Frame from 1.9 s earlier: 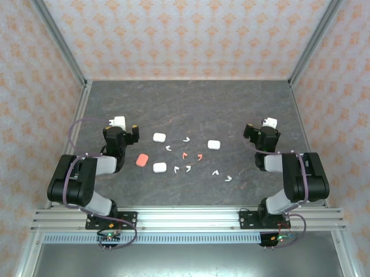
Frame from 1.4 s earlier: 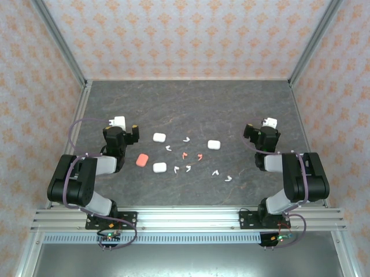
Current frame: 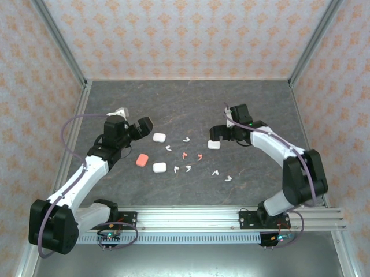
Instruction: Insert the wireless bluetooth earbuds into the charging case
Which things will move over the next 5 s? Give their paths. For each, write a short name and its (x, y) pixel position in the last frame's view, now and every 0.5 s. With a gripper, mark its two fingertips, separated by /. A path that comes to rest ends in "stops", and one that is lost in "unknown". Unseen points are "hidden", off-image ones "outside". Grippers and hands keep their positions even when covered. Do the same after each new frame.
white charging case: (214, 145) (214, 145) (214, 146) (212, 147) hidden (205, 124) (195, 125) (193, 125) stops
robot's left gripper: (131, 128)/(148, 121) (134, 129)/(151, 122) (134, 130)/(151, 123) (133, 130)/(150, 123) (133, 129)/(150, 122) (148, 115)/(162, 112) (174, 119)/(183, 121) (184, 126)/(192, 128) (189, 127)/(194, 128) (192, 127)/(194, 127) (188, 125)/(190, 126)
robot's right gripper: (214, 134)/(232, 133) (201, 136)/(217, 134) (204, 143)/(217, 141) (206, 150)/(218, 146) (209, 149)/(216, 147) (204, 129)/(211, 124) (195, 129)/(199, 121) (193, 128)/(197, 119) (192, 129)/(196, 121) (192, 129)/(196, 121) (196, 136)/(207, 120)

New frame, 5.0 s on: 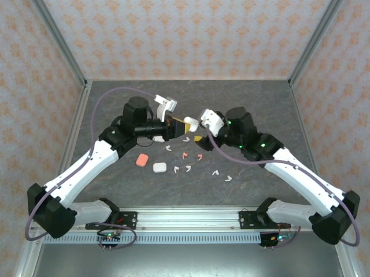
white charging case: (191, 123) (187, 130) (187, 128) (186, 127) (182, 132) (176, 137) (179, 138) (180, 138) (181, 137) (183, 137) (187, 139)
white earbud: (216, 173) (216, 173) (216, 173) (216, 173) (216, 173) (216, 173) hidden hidden hidden (205, 140) (196, 134)
robot's left gripper: (187, 125)/(189, 126) (183, 130)/(185, 133) (183, 129)/(185, 132) (183, 129)/(185, 132) (178, 134)/(180, 137) (173, 140)/(175, 143) (176, 141)/(177, 143) (177, 140)/(178, 143) (177, 140)/(178, 143) (179, 139)/(181, 142) (185, 142)/(186, 144)
robot's right gripper: (197, 136)/(207, 120) (199, 134)/(208, 121) (193, 130)/(202, 119) (192, 120)/(202, 109) (202, 122)/(212, 113) (213, 152)/(219, 151) (216, 170)/(222, 170) (214, 172)/(219, 172) (214, 170)/(217, 170) (208, 145)/(211, 145) (200, 130)/(202, 128)

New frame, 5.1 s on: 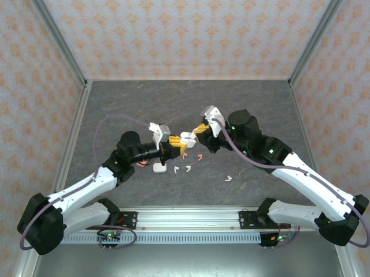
white earbud: (194, 133) (188, 138) (186, 140) (184, 142) hidden hidden (183, 141) stops
robot's right gripper: (196, 131)/(198, 129) (189, 135)/(191, 133) (187, 138)/(189, 136) (187, 141)/(188, 138) (183, 140)/(189, 131) (210, 129)/(220, 125) (228, 166)/(237, 167) (226, 174)/(234, 176) (227, 175)/(233, 177) (229, 176)/(233, 177) (227, 165)/(229, 165)

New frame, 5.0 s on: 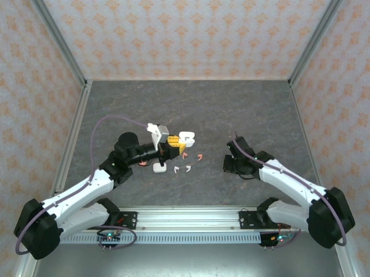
white charging case: (187, 139) (190, 137) (192, 135) (192, 135) (192, 135) (192, 136) (192, 135) (190, 133) (189, 132) (190, 132) (192, 136)
white earbud: hidden hidden (200, 130) (196, 132) (195, 134) (195, 136) (195, 137) (194, 136) hidden (192, 134) hidden
robot's left gripper: (183, 141)/(185, 144) (187, 139)/(188, 141) (188, 136)/(189, 138) stops
robot's right gripper: (227, 165)/(229, 166) (215, 132)/(217, 131) (200, 127)/(202, 125) (199, 126)/(200, 124) (199, 130)/(201, 128) (198, 133)/(200, 131) (195, 135)/(202, 127) (194, 127)/(208, 114) (186, 136)/(198, 125) (185, 140)/(193, 128) (189, 139)/(199, 127)

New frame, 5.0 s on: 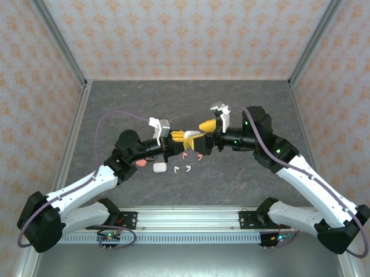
white charging case: (192, 136) (198, 129) (208, 112) (210, 114) (209, 118) stops
robot's left gripper: (189, 137)/(190, 139) (196, 130)/(198, 132) (206, 113)/(208, 113) (209, 115)/(211, 115) (205, 118)/(211, 117) (197, 118)/(206, 117) (165, 110)/(179, 107) (128, 121)/(144, 114) (115, 132)/(129, 121) stops
robot's right gripper: (189, 139)/(200, 127) (211, 123)/(232, 121) (218, 137)/(239, 139) (222, 137)/(243, 140) (223, 137)/(244, 140) (226, 137)/(248, 139) (222, 136)/(245, 132) (188, 154)/(202, 137) (172, 174)/(175, 153) (163, 176)/(164, 156) (162, 175)/(163, 161)

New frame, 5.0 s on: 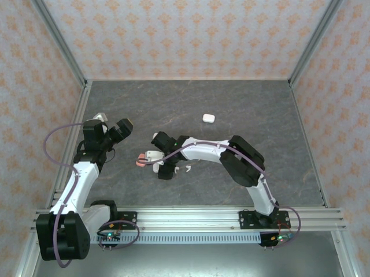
white charging case: (160, 167) (159, 168) (168, 150) (177, 141) (186, 135) (188, 134) (188, 133) (187, 133) (186, 133) stops
robot's left gripper: (113, 134)/(128, 123) (113, 136)/(128, 126) (125, 131)/(138, 124) (160, 128)/(168, 128) (181, 132)/(187, 135) (186, 134)/(189, 136) (187, 135)/(189, 136) (182, 132)/(184, 134) stops
robot's right gripper: (162, 175)/(163, 161) (162, 172)/(162, 165) (170, 156)/(172, 149) (188, 140)/(192, 132) (189, 140)/(193, 131) (189, 140)/(193, 131) (188, 143)/(196, 127) (195, 142)/(207, 124) (191, 134)/(201, 120) (192, 127)/(203, 114) (194, 127)/(206, 115)

